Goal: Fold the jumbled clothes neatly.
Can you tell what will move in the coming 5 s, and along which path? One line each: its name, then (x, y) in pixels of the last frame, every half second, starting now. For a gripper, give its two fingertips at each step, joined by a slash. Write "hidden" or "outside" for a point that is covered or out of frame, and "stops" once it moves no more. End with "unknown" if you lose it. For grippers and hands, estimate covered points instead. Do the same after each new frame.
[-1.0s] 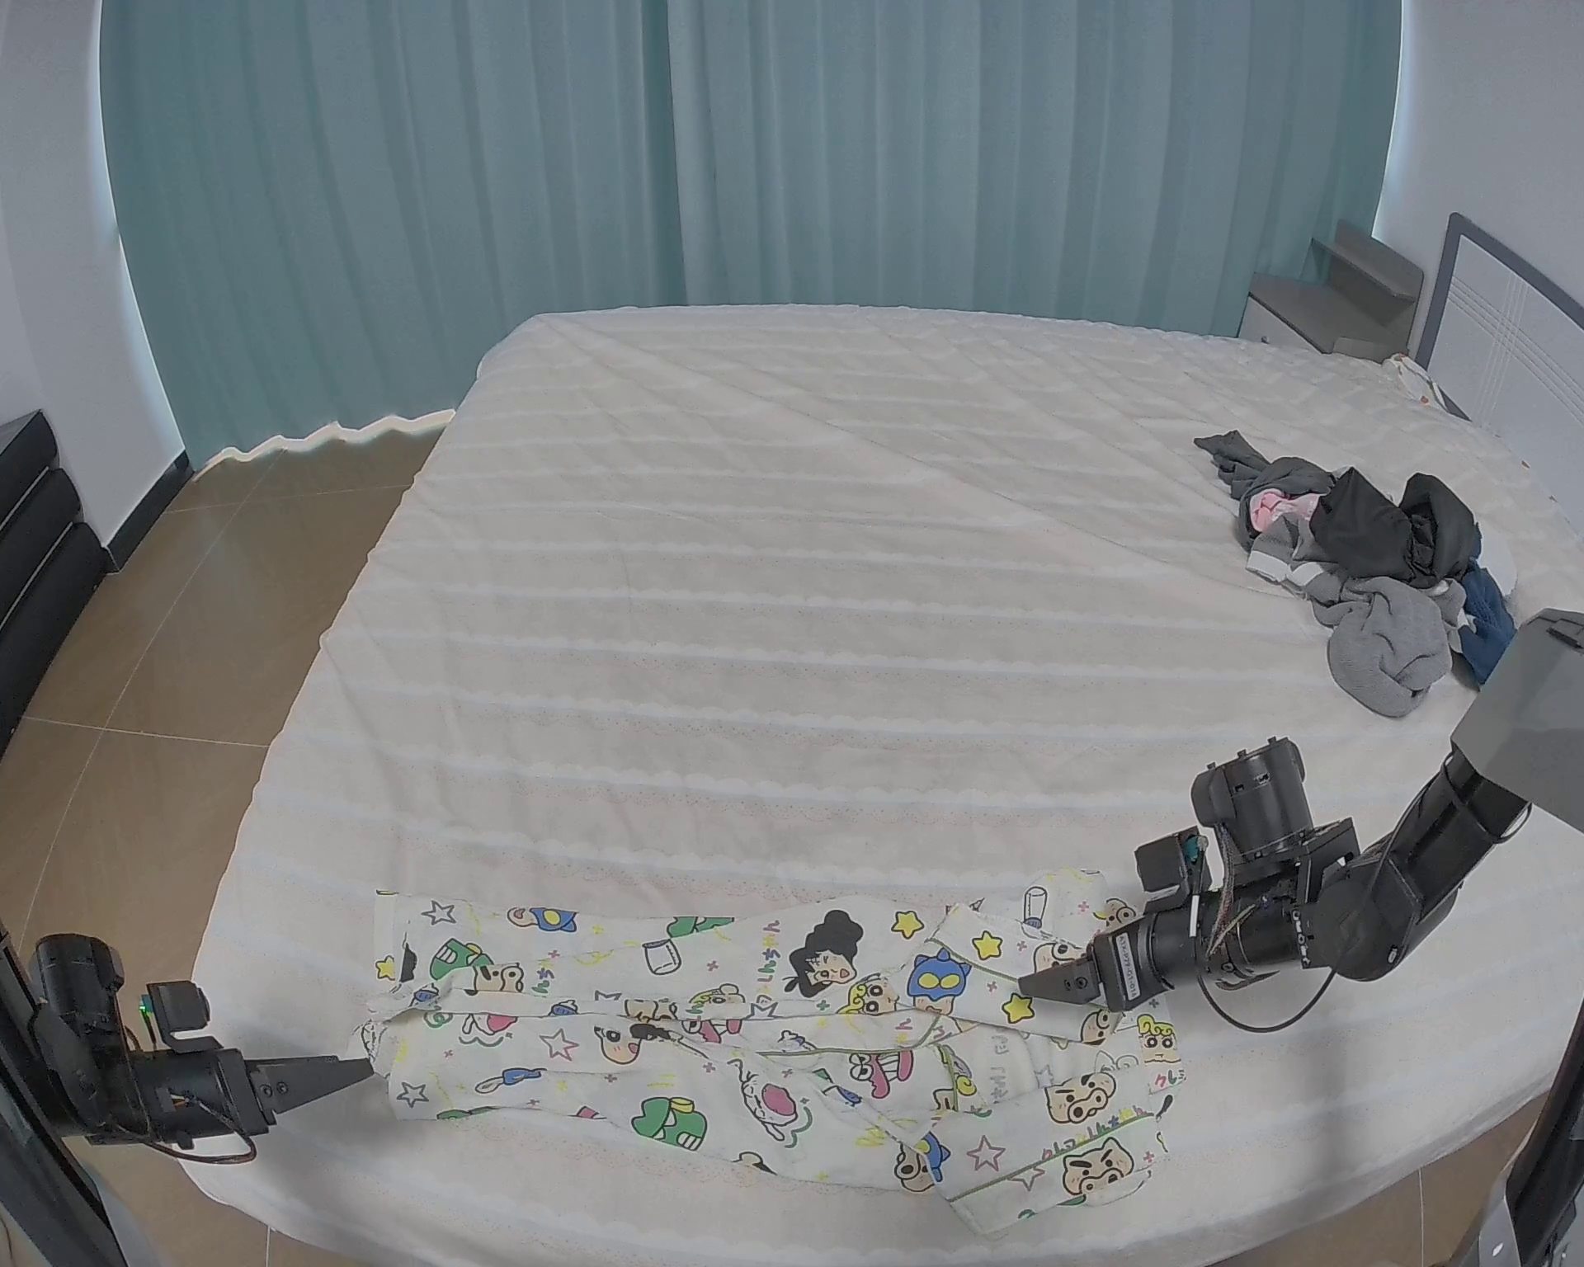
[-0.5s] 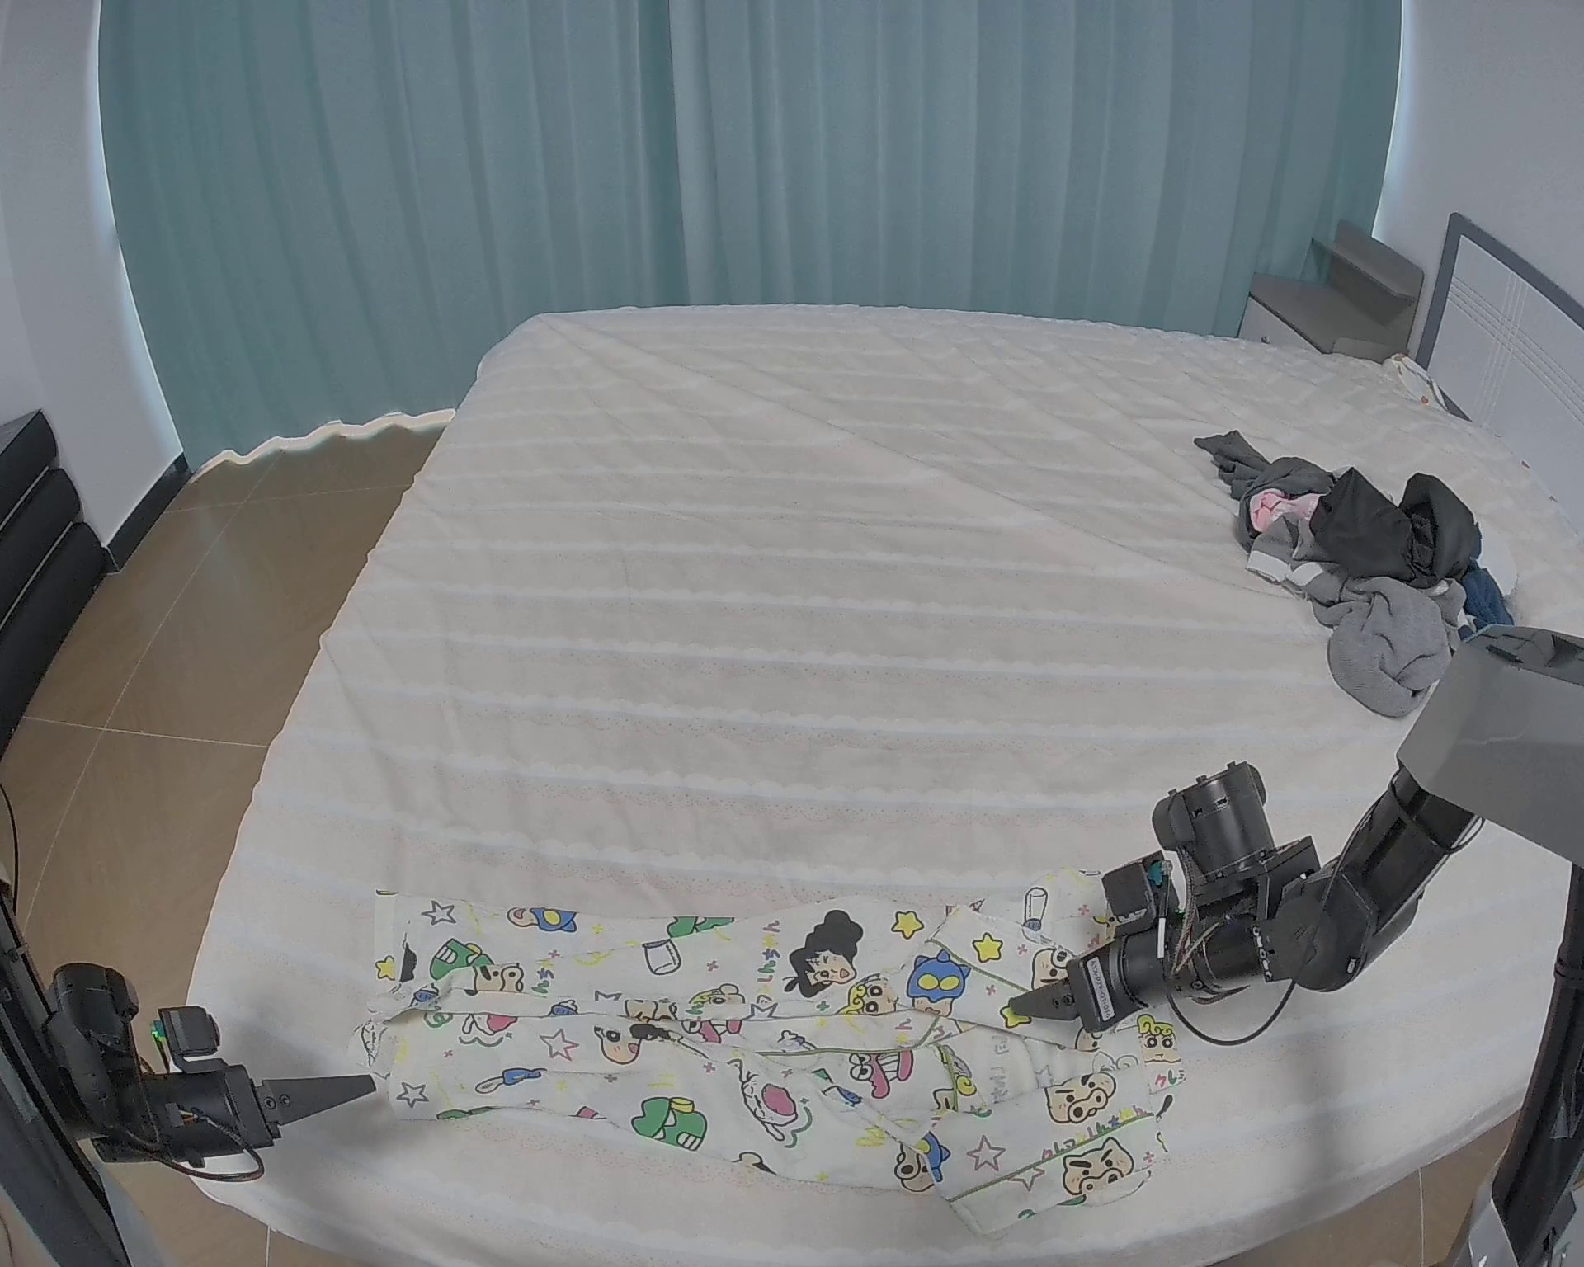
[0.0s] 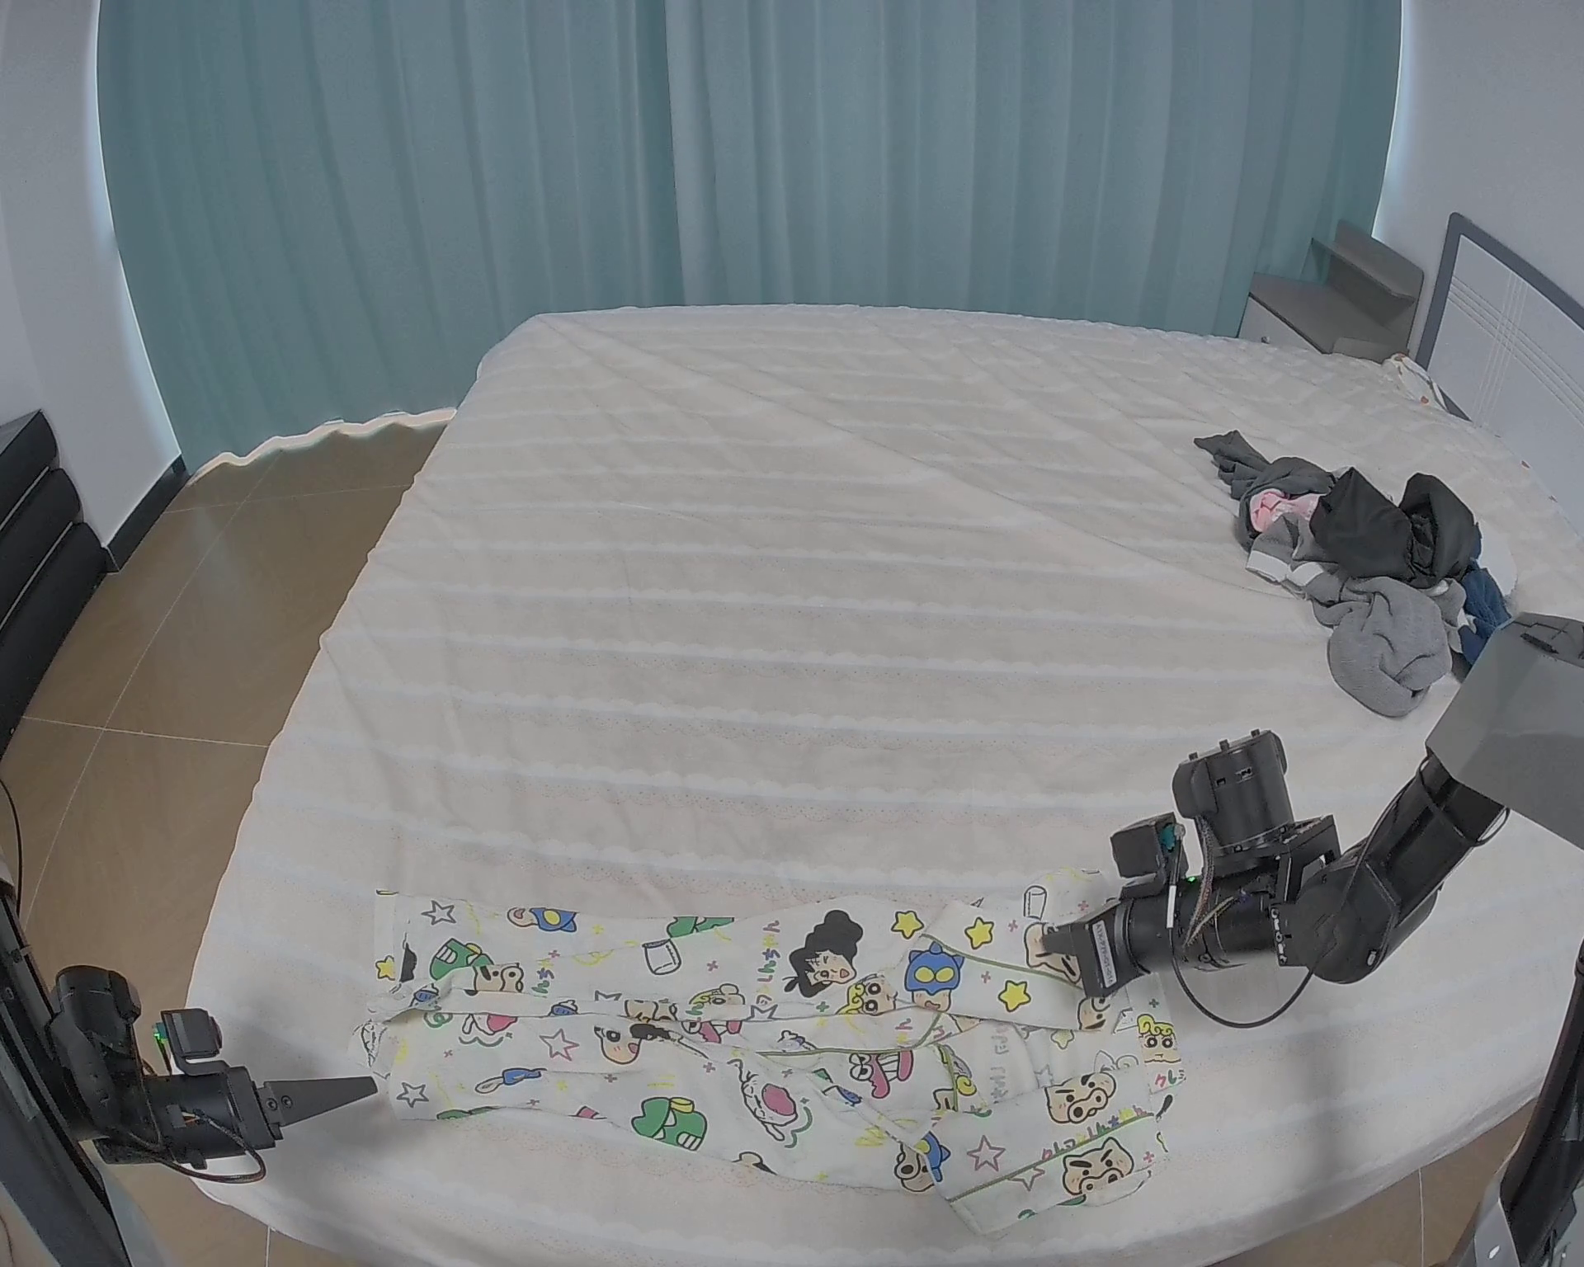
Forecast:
white cartoon-print garment: (807, 1034) (807, 1031) (807, 1029) (807, 1029) (807, 1029) (807, 1029) (807, 1029) (807, 1029) (807, 1031) (799, 1034) (765, 1037)
robot's left gripper: (345, 1093)/(366, 1087) (346, 1095)/(366, 1088) (346, 1095)/(366, 1088) (326, 1075)/(358, 1069) (328, 998)/(396, 991) (375, 959)/(461, 959) (374, 962)/(464, 978) (395, 976)/(485, 995) (431, 996)/(492, 1011) (442, 1009)/(449, 1011) (383, 985)/(390, 986)
robot's right gripper: (1043, 926)/(1047, 923) (1019, 870)/(1023, 868) (1019, 866)/(1029, 861) (1003, 883)/(1103, 842) (1169, 910)/(1267, 881) (1272, 941)/(1352, 902) (1277, 941)/(1356, 901) (1271, 958)/(1350, 917) stops

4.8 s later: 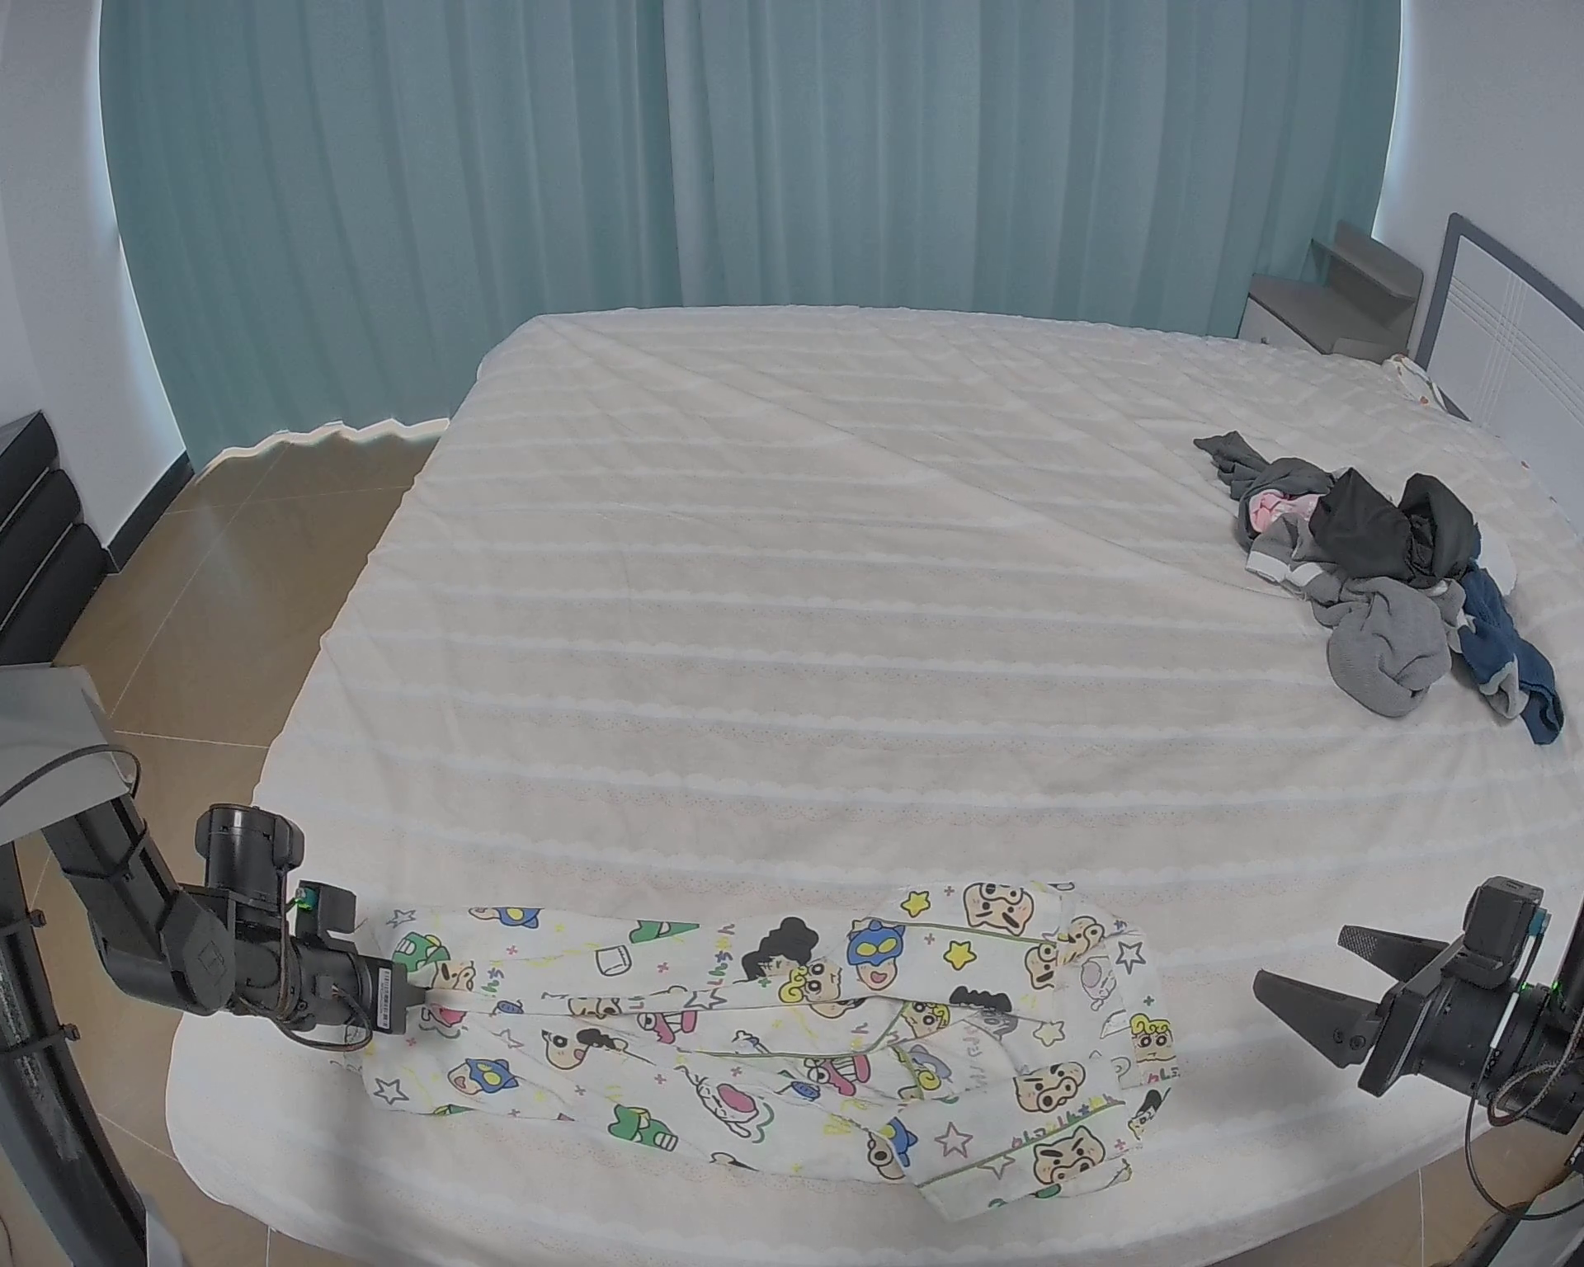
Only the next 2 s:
white cartoon-print garment: (787, 1037) (733, 1037) (631, 1027) (623, 1020) (615, 1013)
robot's left gripper: (408, 990)/(414, 992) (346, 981)/(352, 982) (243, 937)/(248, 937) (176, 899)/(180, 897) (276, 855)/(281, 854)

